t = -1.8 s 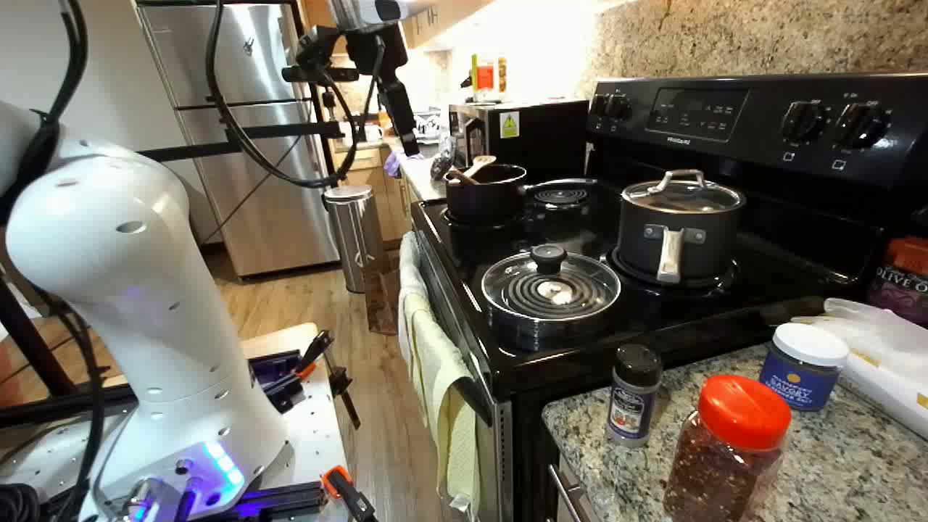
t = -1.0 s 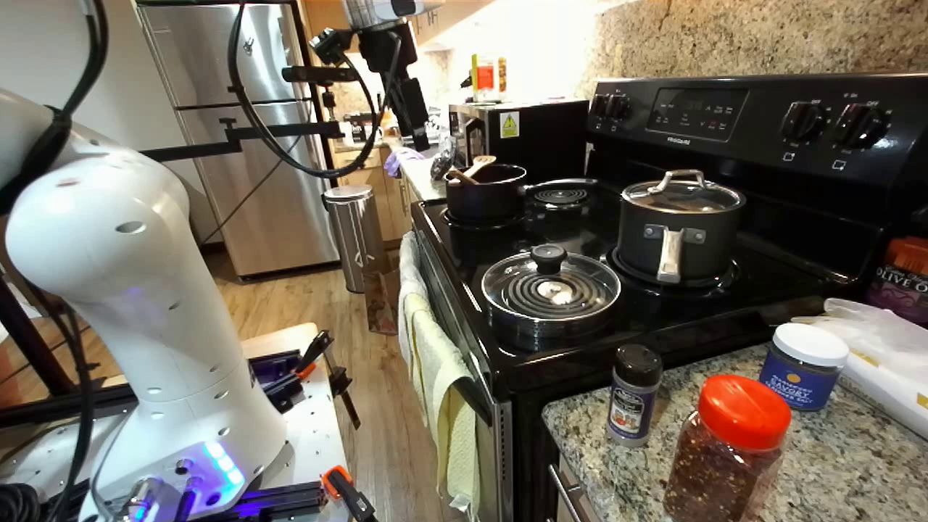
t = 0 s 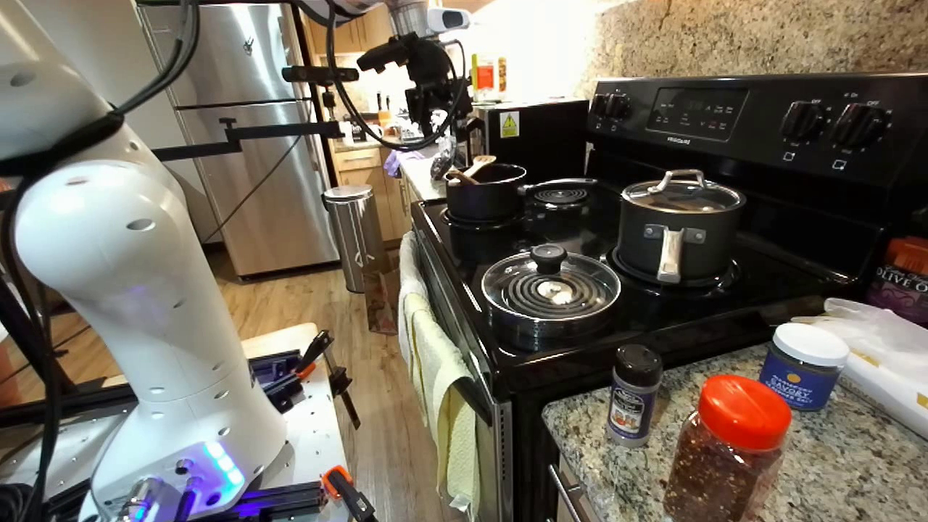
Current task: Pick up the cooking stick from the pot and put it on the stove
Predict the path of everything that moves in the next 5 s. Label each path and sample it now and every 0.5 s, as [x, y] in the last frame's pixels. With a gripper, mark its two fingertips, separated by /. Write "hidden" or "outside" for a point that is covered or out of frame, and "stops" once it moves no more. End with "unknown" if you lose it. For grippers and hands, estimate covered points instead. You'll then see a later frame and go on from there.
wooden spoon: [473, 170] [473, 170] [473, 170] [473, 170] [473, 170] [473, 170] [473, 170] [473, 170] [474, 170] [480, 160] [485, 142]
gripper: [461, 142]/[433, 144] [451, 140]/[420, 143] [451, 141]/[420, 143] [455, 147]/[421, 148] [463, 154]/[429, 155] [471, 166]/[438, 165] [484, 167]/[451, 166] [491, 176]/[459, 175] [484, 180]/[468, 179] [483, 166]/[474, 166] [484, 151]/[475, 151]

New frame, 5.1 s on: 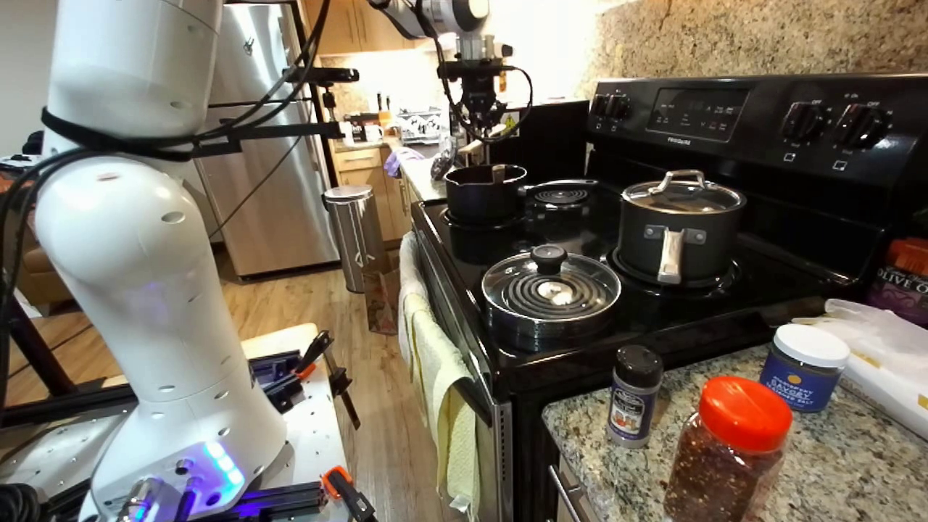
wooden spoon: [486, 139] [495, 106] [503, 93] [516, 89] [528, 85] [539, 83] [536, 115] [532, 147] [527, 173] [522, 199] [521, 223]
gripper: [486, 145]/[477, 145] [502, 108]/[492, 109] [510, 100]/[499, 101] [508, 102]/[498, 103] [527, 86]/[516, 88] [550, 89]/[539, 90] [549, 109]/[538, 110] [531, 157]/[523, 156] [522, 170]/[515, 169] [510, 203]/[503, 201] [515, 233]/[509, 229]

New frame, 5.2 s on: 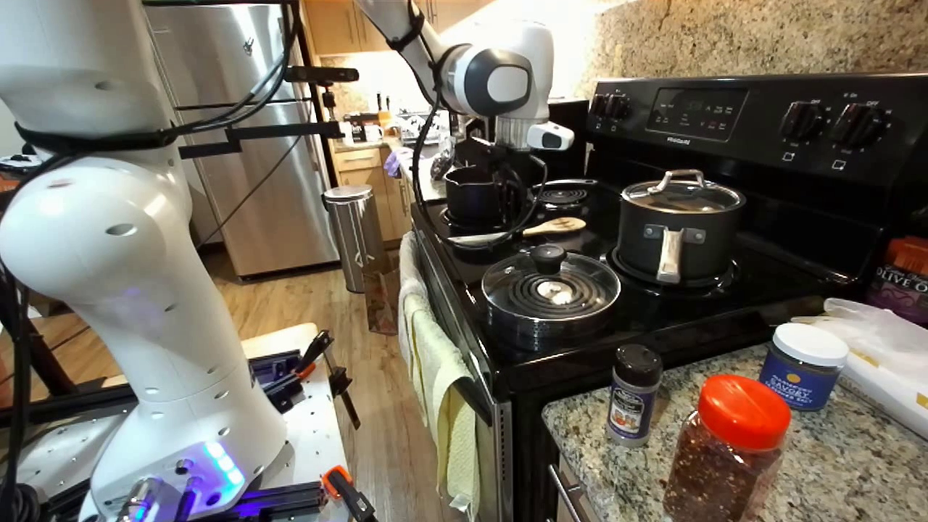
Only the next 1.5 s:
wooden spoon: [522, 232] [531, 243] [538, 245] [544, 246]
gripper: [516, 242]/[511, 238] [525, 254]/[520, 249] [536, 254]/[531, 248] [540, 253]/[525, 241]

